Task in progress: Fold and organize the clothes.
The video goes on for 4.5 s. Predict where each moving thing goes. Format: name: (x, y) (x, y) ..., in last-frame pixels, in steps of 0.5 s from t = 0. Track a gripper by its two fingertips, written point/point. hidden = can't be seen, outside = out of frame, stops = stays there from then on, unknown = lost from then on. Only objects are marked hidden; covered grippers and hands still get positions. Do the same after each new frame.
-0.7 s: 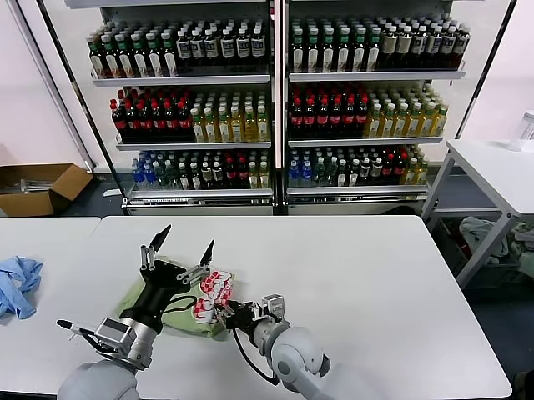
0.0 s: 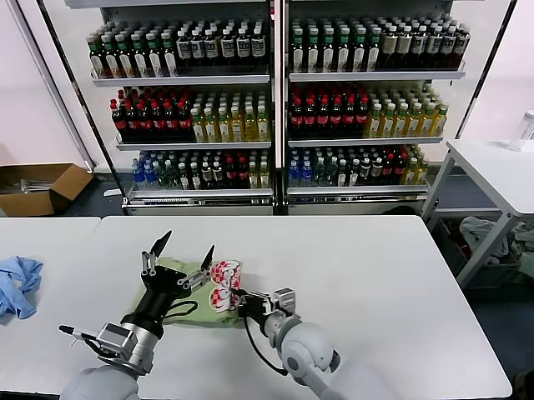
folded green polo shirt: (190, 292) (225, 286) (252, 281) stops
robot's left gripper: (171, 232)/(212, 245) (172, 235)/(213, 248) (171, 238)/(212, 251) (172, 256)/(212, 267) (154, 282)/(193, 287) (145, 289)/(185, 293) (141, 299)/(181, 303) (126, 310)/(167, 312) (118, 312)/(158, 313) (113, 312)/(154, 312)
robot's right gripper: (232, 294)/(230, 295) (279, 284)/(277, 284) (326, 270)/(311, 275) (395, 262)/(360, 266) (454, 298)/(409, 295) (464, 315)/(416, 311) (466, 321)/(418, 316) (463, 323)/(415, 319) (458, 323)/(411, 321) (453, 325)/(406, 325)

